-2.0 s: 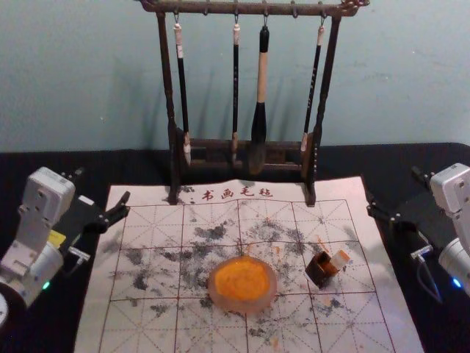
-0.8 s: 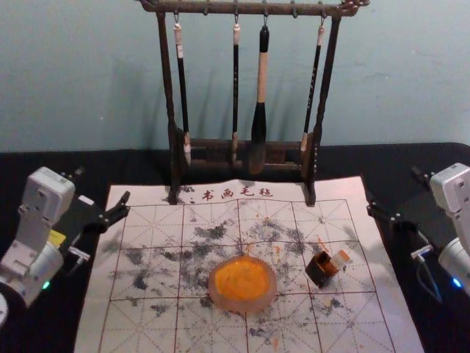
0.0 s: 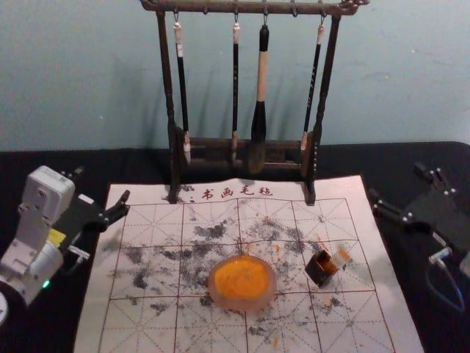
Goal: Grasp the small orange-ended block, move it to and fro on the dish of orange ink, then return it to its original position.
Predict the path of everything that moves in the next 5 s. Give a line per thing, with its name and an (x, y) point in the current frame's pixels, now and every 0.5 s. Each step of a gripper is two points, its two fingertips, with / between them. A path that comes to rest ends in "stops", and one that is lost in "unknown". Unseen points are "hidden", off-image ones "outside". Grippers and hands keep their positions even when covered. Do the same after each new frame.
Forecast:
robot's right gripper: (373, 191)/(415, 166) (349, 237)/(386, 207) (334, 260)/(369, 232) (331, 261)/(365, 237) (329, 262)/(362, 240) (327, 264)/(359, 242) (326, 264)/(359, 242) (328, 262)/(357, 243) (336, 257)/(349, 248) (342, 255)/(347, 252) (342, 255)/(347, 252)

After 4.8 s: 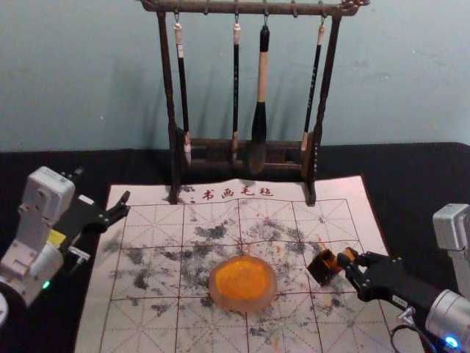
small orange-ended block: (339, 262) (339, 260) (340, 249) (345, 221) (320, 210) (281, 228) (261, 258) (253, 274) (248, 276) (250, 271) (255, 266)
robot's right gripper: (342, 255)/(347, 252) (342, 251)/(346, 248) (345, 239)/(350, 236) (360, 206)/(365, 203) (329, 197)/(333, 193) (280, 215)/(283, 210) (260, 253)/(263, 247) (250, 269)/(252, 263) (244, 270)/(247, 264) (245, 262)/(247, 257) (256, 254)/(259, 249)

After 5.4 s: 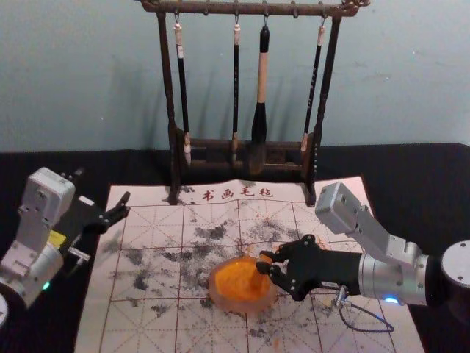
small orange-ended block: (260, 271) (254, 268) (249, 266) (253, 263) (255, 266) (251, 274) (249, 267) (253, 264) (258, 270) (252, 275) (245, 273)
robot's right gripper: (259, 262)/(261, 256) (250, 268)/(252, 262) (244, 262)/(246, 256) (253, 251)/(255, 245) (260, 262)/(262, 256) (250, 270)/(252, 264) (245, 259)/(247, 254) (252, 254)/(255, 248) (260, 263)/(262, 257) (249, 269)/(251, 263) (242, 266)/(244, 260)

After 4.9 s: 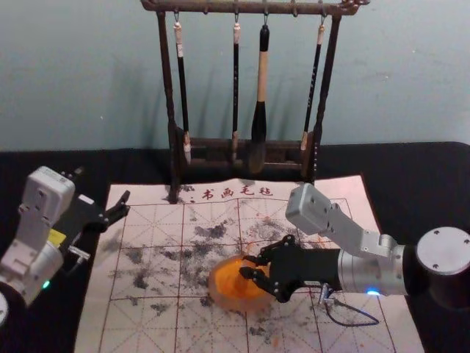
small orange-ended block: (245, 274) (249, 269) (255, 261) (263, 249) (278, 235) (320, 218) (337, 237) (338, 248) (336, 252) (332, 255) (328, 259)
robot's right gripper: (243, 268)/(244, 262) (244, 258)/(246, 252) (254, 261)/(256, 255) (252, 259)/(254, 253) (275, 226)/(278, 221) (324, 211)/(328, 206) (338, 231)/(342, 226) (338, 240)/(342, 235) (337, 244)/(341, 239) (332, 246)/(336, 241) (326, 253)/(329, 248)

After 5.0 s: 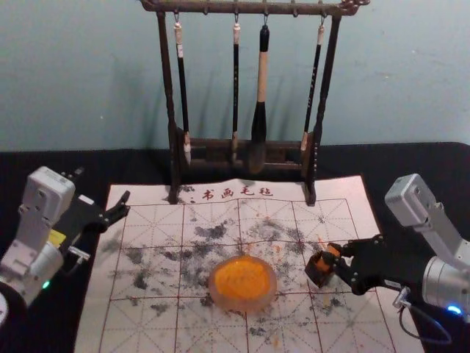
robot's right gripper: (326, 253)/(329, 248) (322, 259)/(325, 254) (322, 257)/(325, 252) (322, 258)/(325, 253) (319, 260)/(326, 250) (312, 269)/(330, 241) (309, 274)/(334, 237) (315, 236)/(345, 202) (365, 196)/(410, 173) (380, 227)/(428, 211) (380, 227)/(427, 211)

